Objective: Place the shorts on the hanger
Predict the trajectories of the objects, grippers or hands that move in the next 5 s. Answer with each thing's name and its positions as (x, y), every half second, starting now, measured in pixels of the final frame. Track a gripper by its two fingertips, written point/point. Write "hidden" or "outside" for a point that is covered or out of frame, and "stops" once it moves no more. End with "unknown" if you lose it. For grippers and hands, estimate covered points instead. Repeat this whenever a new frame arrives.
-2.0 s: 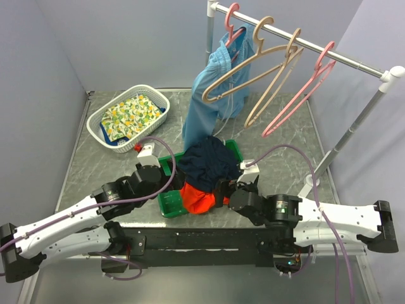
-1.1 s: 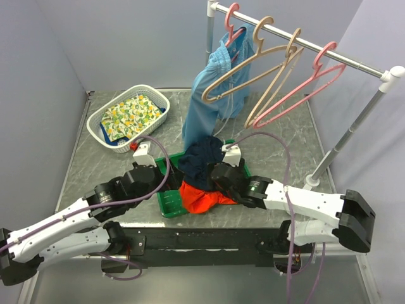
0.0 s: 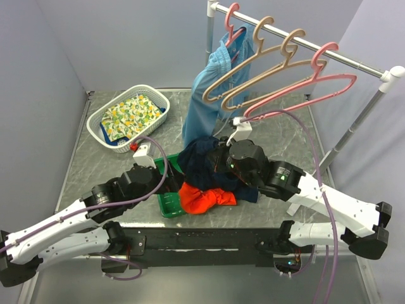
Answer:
navy blue shorts: (214, 169) (216, 160) (217, 143) (218, 144) (257, 157) (270, 169) (267, 163) (259, 162) (250, 164) (246, 165) (247, 168)
green plastic bin: (202, 179) (202, 179) (202, 179) (202, 179) (201, 179) (200, 179) (200, 179) (200, 179) (198, 179) (174, 185) (154, 190)
orange shorts: (202, 188) (202, 188) (202, 187) (202, 186) (201, 183) (203, 184) (203, 182) (203, 181) (201, 182) (180, 188) (153, 193)
pink patterned garment: hidden (215, 175) (215, 175) (215, 175) (219, 170) (222, 169) (222, 168) (222, 168) (219, 168) (201, 173) (177, 179)
robot's left gripper: (165, 176)/(185, 175) (170, 177)/(187, 177) (178, 178)/(193, 180) (180, 174)/(197, 176) (181, 168)/(197, 170) (209, 178)/(227, 178) (253, 166)/(271, 168) (272, 168)/(290, 171) (262, 173)/(280, 174) (240, 177)/(258, 175) (220, 189)/(236, 190)
robot's right gripper: (208, 153)/(209, 153) (200, 121)/(201, 121) (212, 96)/(213, 96) (220, 105)/(221, 105) (278, 116)/(278, 115) (274, 114)/(274, 113) (274, 115)/(274, 115) (264, 119)/(265, 118) (261, 120)/(262, 119) (260, 121)/(261, 121) (262, 123)/(263, 123)

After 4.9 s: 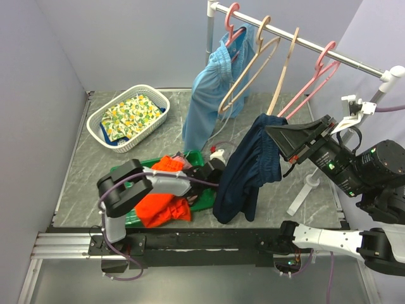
navy blue shorts: (248, 168) (245, 167) (237, 165) (224, 176) (215, 193) (215, 194) (217, 192) (217, 192) (213, 186) (215, 161) (213, 174)
green plastic bin: (162, 189) (133, 190) (116, 191) stops
orange shorts: (161, 193) (131, 194) (117, 195) stops
pink patterned garment: (184, 178) (157, 183) (143, 186) stops
robot's left gripper: (225, 185)/(242, 186) (199, 192)/(216, 191) (179, 187)/(196, 182) (169, 182)/(186, 176) (168, 171)/(186, 166) (190, 184)/(205, 185) (217, 210)/(233, 215) (220, 209)/(227, 211) (187, 172)/(187, 172) (175, 124)/(175, 124) (188, 174)/(189, 174)
robot's right gripper: (262, 123)/(263, 123) (259, 125)/(259, 125) (239, 126)/(239, 126) (223, 146)/(224, 146) (209, 183)/(223, 180) (220, 184)/(241, 184) (242, 178)/(258, 186) (240, 179)/(244, 182) (248, 168)/(248, 168) (266, 144)/(266, 144) (253, 179)/(253, 179)

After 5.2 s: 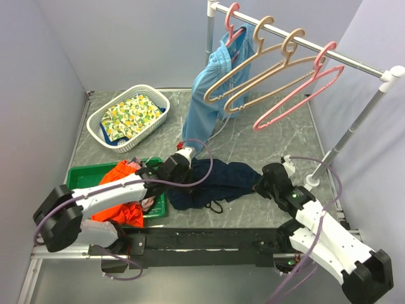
beige plastic hanger: (251, 65) (252, 65) (252, 65) (252, 65) (252, 64) (256, 62) (259, 59) (251, 62) (220, 97) (197, 142) (186, 179)
robot's left gripper: (190, 184)/(194, 185) (190, 141)/(204, 146) (204, 70)/(221, 79) (217, 71)/(231, 81) (230, 81)/(240, 89) (240, 87)/(240, 87) (239, 81)/(240, 81) (227, 87)/(227, 87) (195, 124)/(196, 125) (165, 170)/(165, 170) (159, 196)/(159, 197)
robot's right gripper: (253, 184)/(254, 184) (250, 169)/(262, 178) (247, 169)/(259, 177) (245, 168)/(257, 175) (243, 169)/(255, 176) (242, 171)/(254, 178) (242, 171)/(254, 178) (241, 171)/(256, 178) (245, 171)/(258, 178) (237, 192)/(248, 196) (244, 193)/(253, 199)

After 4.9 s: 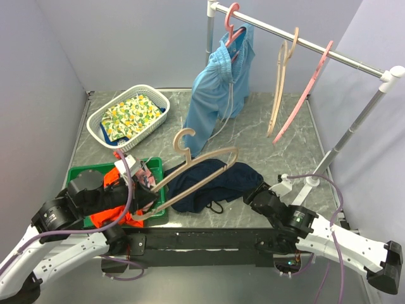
beige plastic hanger: (186, 177) (185, 193) (188, 191) (191, 185) (199, 186) (212, 188) (212, 192) (215, 194) (224, 198) (234, 201) (237, 201)
robot's left gripper: (159, 194)/(160, 194) (158, 207)/(159, 207) (163, 203)/(164, 204) (169, 194)/(169, 195) (176, 196)/(177, 196) (199, 200)/(199, 200) (202, 203)/(202, 204) (205, 206)/(205, 206) (211, 211)/(211, 211) (213, 211)/(221, 221) (202, 198)/(213, 203)
robot's right gripper: (243, 193)/(253, 199) (246, 188)/(257, 195) (247, 180)/(258, 187) (247, 180)/(254, 183) (251, 176)/(251, 176) (241, 173)/(241, 173) (232, 178)/(235, 178) (245, 172)/(257, 181) (250, 170)/(260, 181) (252, 181)/(252, 181) (254, 181)/(256, 183)

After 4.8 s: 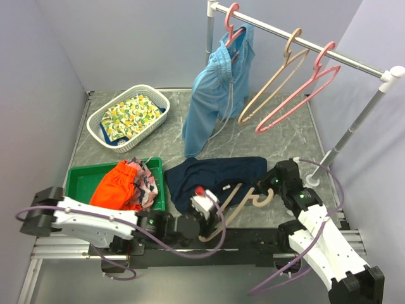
beige plastic hanger: (237, 201) (239, 201) (240, 195) (240, 190) (237, 189) (233, 191) (232, 191) (232, 191) (231, 191) (228, 191) (222, 190)
robot's left gripper: (208, 206)/(220, 217) (197, 208)/(207, 212) (199, 215)/(199, 215) (196, 218)/(196, 218) (208, 213)/(208, 213) (213, 193)/(218, 197) (187, 203)/(201, 215) (191, 205)/(205, 217) (207, 208)/(209, 210) stops
robot's right gripper: (253, 180)/(254, 182) (255, 181)/(257, 183) (260, 176)/(261, 178) (265, 167)/(266, 170) (254, 169)/(256, 172) (255, 171)/(257, 174) (253, 173)/(254, 176) (251, 173)/(253, 176) (250, 173)/(252, 175) (248, 170)/(250, 173) (243, 159)/(252, 173)

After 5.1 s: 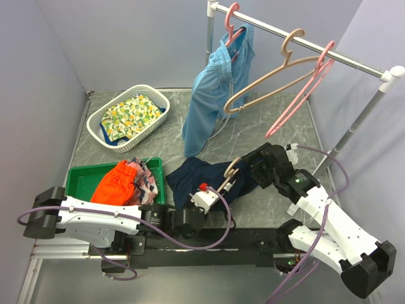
navy blue shorts: (211, 184) (213, 184) (213, 185) (212, 185) (212, 178) (207, 171) (204, 166) (211, 158) (221, 151) (225, 141) (228, 127)
beige plastic hanger: (221, 190) (218, 189) (212, 187) (210, 180) (209, 166) (196, 157) (197, 146) (207, 131) (230, 125) (235, 110) (238, 93)
robot's left gripper: (203, 207)/(205, 209) (201, 209)/(203, 211) (194, 209)/(196, 211) (191, 206)/(193, 208) (185, 191)/(187, 193) (172, 186)/(174, 188) (174, 169)/(176, 170) (184, 154)/(186, 155) (202, 145)/(203, 147) (209, 136)/(211, 137) (219, 105)/(221, 107)
robot's right gripper: (243, 157)/(254, 174) (250, 153)/(262, 170) (240, 167)/(250, 171) (227, 177)/(234, 178) (244, 154)/(244, 154) (237, 157)/(250, 161) (243, 164)/(255, 169) (247, 166)/(259, 171) (243, 171)/(255, 175) stops

